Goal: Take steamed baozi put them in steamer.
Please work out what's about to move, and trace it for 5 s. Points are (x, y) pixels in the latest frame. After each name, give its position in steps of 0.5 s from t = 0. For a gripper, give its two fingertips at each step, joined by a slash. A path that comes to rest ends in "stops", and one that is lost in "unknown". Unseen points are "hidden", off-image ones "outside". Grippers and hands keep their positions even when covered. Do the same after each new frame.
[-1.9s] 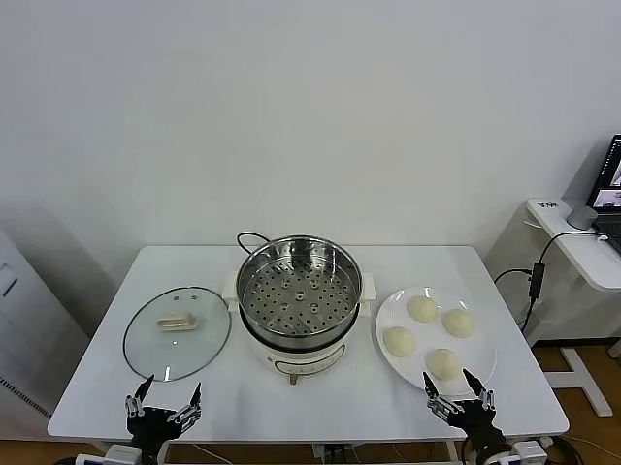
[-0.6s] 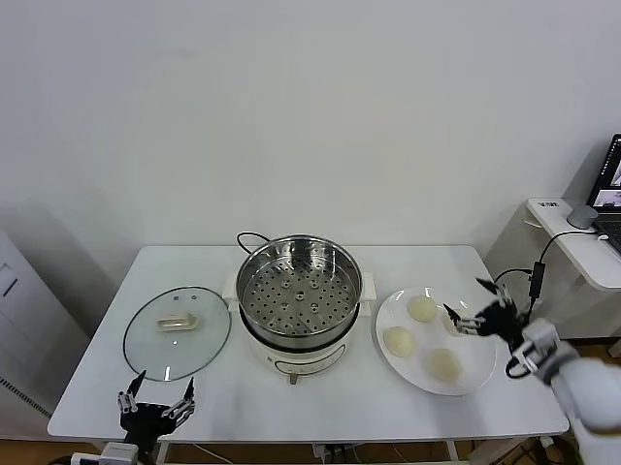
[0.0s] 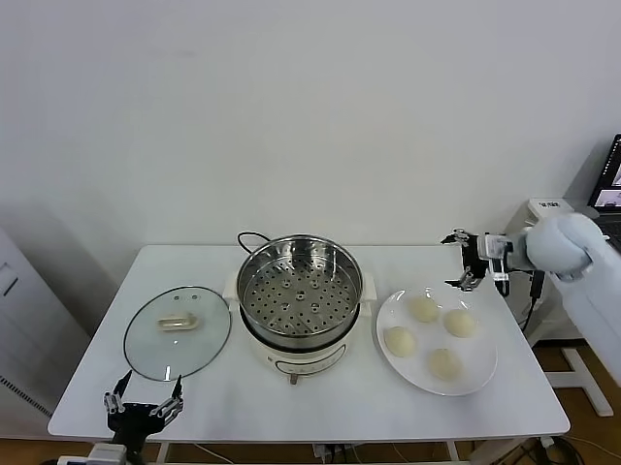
white steamed baozi: (422, 308) (422, 308) (422, 308) (422, 308) (422, 308) (421, 304) (416, 284) (404, 266) (359, 255) (315, 244) (302, 249)
robot's left gripper: (132, 375)/(178, 379) (126, 382)/(173, 384) (124, 383)/(172, 385) (125, 385)/(172, 388) (125, 387)/(172, 389) (126, 387)/(173, 389) (134, 385)/(180, 388) (135, 376)/(181, 378) stops
robot's right gripper: (450, 251)/(455, 287) (439, 278)/(450, 311) (431, 293)/(441, 325) (426, 295)/(434, 325) (422, 293)/(430, 324) (425, 299)/(431, 322) (429, 287)/(433, 305) (388, 237)/(395, 254) (325, 221)/(340, 236) (298, 238)/(318, 246) (290, 253)/(309, 259)

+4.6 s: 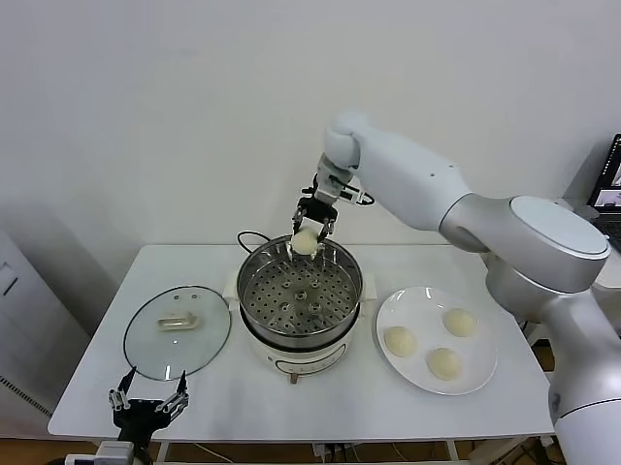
white steamed baozi: (306, 241) (302, 251) (297, 261) (295, 267) stops
robot's left gripper: (136, 371)/(183, 373) (136, 371)/(183, 373) (138, 372)/(184, 374) (138, 372)/(184, 374) (140, 369)/(187, 371) (145, 370)/(191, 373) (145, 371)/(191, 374) (147, 377)/(192, 380) stops
robot's right gripper: (295, 241)/(315, 248) (290, 256)/(310, 262) (287, 264)/(307, 270) (285, 261)/(318, 272) (314, 222)/(343, 246) (402, 223)/(413, 256) (419, 281)/(426, 315) (405, 313)/(413, 348) (401, 325)/(409, 359) stops

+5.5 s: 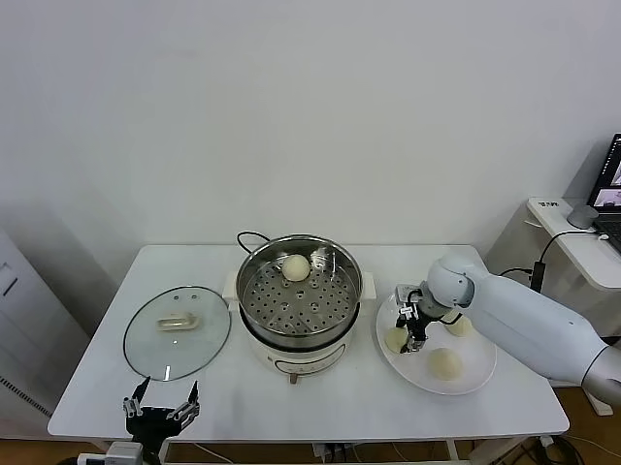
white steamed baozi: (400, 339) (409, 307) (381, 261) (322, 263) (294, 281) (266, 298) stops
robot's left gripper: (151, 381)/(195, 384) (157, 368)/(201, 371) (164, 359)/(208, 362) (165, 356)/(210, 359) (168, 356)/(212, 358) (171, 356)/(215, 359) (172, 358)/(216, 361) (175, 361)/(218, 364) (174, 374)/(217, 377) (170, 380)/(214, 384) (172, 382)/(215, 387)
robot's right gripper: (403, 330)/(407, 350) (416, 289)/(419, 309) (376, 248)/(376, 268) (309, 265)/(309, 283) (278, 287)/(278, 306) (270, 287)/(271, 313) (285, 270)/(287, 302) (391, 226)/(398, 260) (445, 265)/(456, 300) (444, 318)/(455, 353) (444, 339)/(454, 374)

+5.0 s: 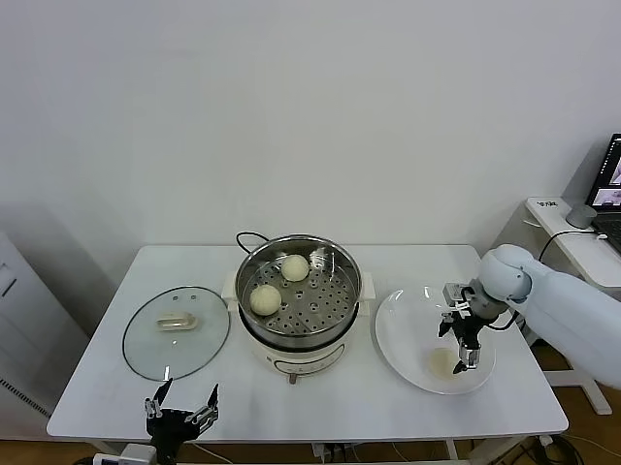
white steamed baozi: (443, 363) (443, 363) (443, 363) (444, 362) (444, 348) (429, 300) (373, 252) (322, 270) (308, 304) (299, 321) (299, 321)
robot's left gripper: (172, 382)/(215, 387) (172, 383)/(215, 388) (173, 384)/(216, 388) (174, 383)/(216, 388) (176, 382)/(218, 387) (170, 372)/(213, 375) (164, 363)/(207, 366) (166, 361)/(209, 364) stops
robot's right gripper: (444, 339)/(454, 374) (442, 347)/(452, 382) (439, 348)/(450, 383) (441, 351)/(449, 379) (445, 343)/(451, 365) (428, 282)/(434, 303) (356, 242)/(370, 260) (309, 276)/(333, 282) (295, 312)/(319, 311) (287, 328)/(312, 325) (281, 320)/(320, 318)

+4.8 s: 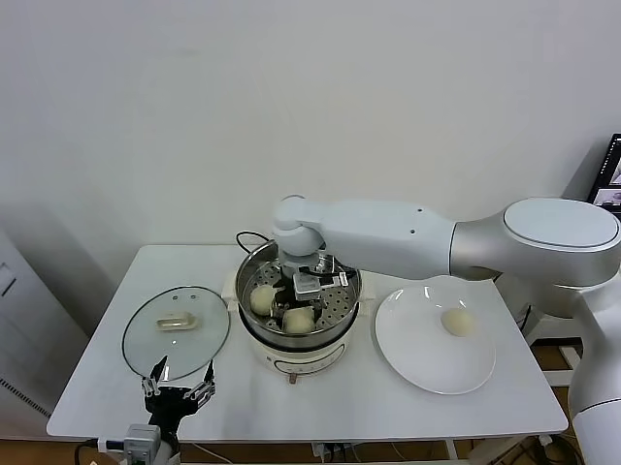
white steamed baozi: (459, 323) (459, 323) (459, 323) (459, 323) (459, 323) (459, 323) (459, 322) (459, 321) (459, 320) (453, 300) (407, 261)
robot's left gripper: (167, 361)/(211, 363) (170, 362)/(213, 366) (174, 367)/(216, 370) (168, 375)/(211, 376) (169, 379)/(212, 380) (169, 380)/(212, 382) (172, 378)/(215, 380) (172, 379)/(214, 381) (172, 378)/(214, 380) (174, 373)/(216, 375) (173, 364)/(216, 368)
robot's right gripper: (284, 328)/(318, 325) (296, 281)/(336, 291) (410, 223)/(433, 255) (459, 257)/(474, 288) (459, 292)/(471, 323) (455, 301)/(466, 332) (456, 306)/(467, 337) (455, 309)/(466, 339) (456, 313)/(463, 334) (454, 300)/(458, 313) (407, 252)/(410, 266)

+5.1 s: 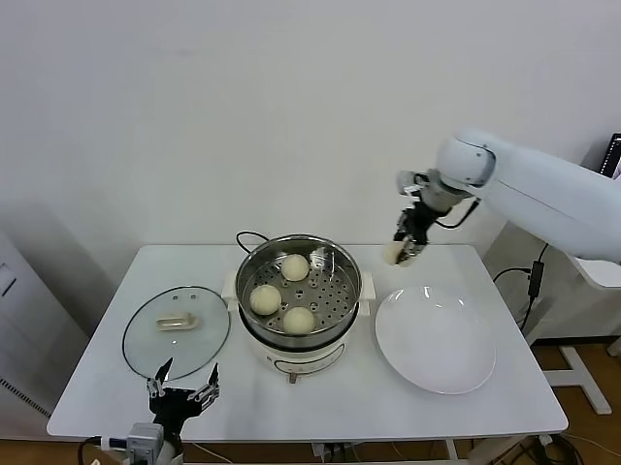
white steamed baozi: (396, 252) (339, 263) (332, 279) (334, 283) stops
robot's left gripper: (173, 363)/(216, 367) (172, 359)/(215, 362) (174, 358)/(216, 361) (174, 358)/(216, 361) (173, 360)/(215, 362) (176, 353)/(218, 354) (168, 348)/(210, 349) (133, 329)/(179, 331) (139, 317)/(160, 338) (156, 307)/(162, 331) (167, 305)/(172, 329)
robot's right gripper: (395, 250)/(398, 264) (338, 262)/(339, 276) (331, 277)/(333, 291) (337, 276)/(339, 295) (342, 256)/(344, 288) (320, 220)/(310, 253) (377, 205)/(348, 220) (452, 273)/(420, 273) (475, 302)/(441, 298) (477, 310)/(443, 305) (478, 315)/(444, 310)

